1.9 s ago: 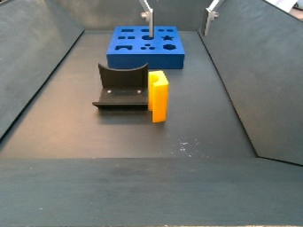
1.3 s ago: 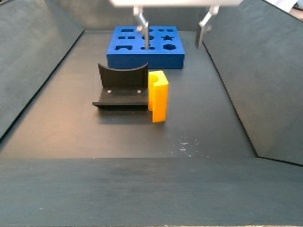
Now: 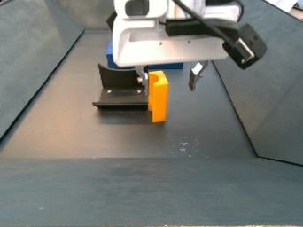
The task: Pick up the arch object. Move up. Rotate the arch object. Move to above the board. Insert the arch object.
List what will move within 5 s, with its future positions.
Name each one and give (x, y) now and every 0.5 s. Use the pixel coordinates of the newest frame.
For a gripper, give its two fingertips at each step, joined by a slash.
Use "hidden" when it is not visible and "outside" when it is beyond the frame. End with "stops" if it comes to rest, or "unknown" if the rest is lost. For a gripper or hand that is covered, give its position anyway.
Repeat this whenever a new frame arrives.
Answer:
yellow arch block: (158, 96) (167, 97) (168, 95) (166, 91) (167, 76) (177, 56) (194, 33) (203, 13) (208, 4) (208, 12) (206, 28)
gripper: (150, 93)/(188, 89) (164, 99)/(180, 97) (165, 97)/(181, 95) (162, 94)/(179, 92) (163, 80)/(181, 79) (172, 60)/(190, 59) (192, 35)/(210, 34) (202, 11)/(220, 11) outside (204, 13)/(223, 13) (200, 34)/(218, 34)

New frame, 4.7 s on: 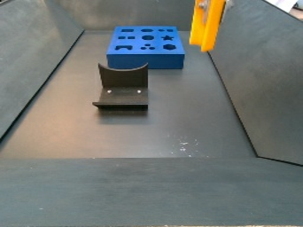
yellow arch block: (208, 19) (204, 35) (201, 51) (198, 62) (197, 66) (196, 71) stops
gripper: (203, 21)/(221, 21) (199, 41)/(216, 41) (196, 55)/(213, 55) (187, 66)/(216, 66) (185, 55)/(221, 55) (187, 44)/(225, 46) (188, 41)/(225, 49) (190, 39)/(223, 51) (194, 38)/(219, 53) (200, 38)/(213, 53) (201, 42)/(211, 58)

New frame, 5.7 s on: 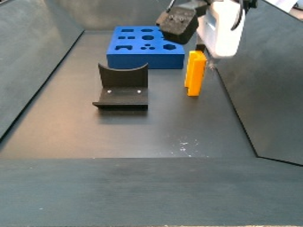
yellow arch block: (196, 73) (196, 75) (198, 64) (202, 47) (206, 29) (210, 10) (214, 0) hidden hidden hidden hidden
gripper: (198, 60)/(207, 77) (198, 71)/(202, 79) (200, 59)/(205, 67) (204, 42)/(210, 49) (210, 22)/(216, 28) (215, 1)/(222, 6) outside outside outside outside outside

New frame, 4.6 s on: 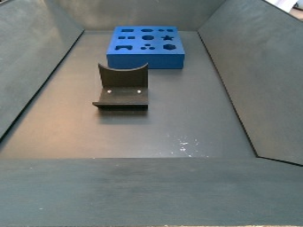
yellow arch block: hidden hidden hidden hidden (150, 1) (142, 4) (134, 8) (128, 15) (122, 27) (122, 34) (122, 40)
gripper: outside outside outside outside outside outside outside (121, 13)/(134, 15) (116, 25)/(128, 26) (116, 27)/(129, 27) (118, 35)/(129, 34)

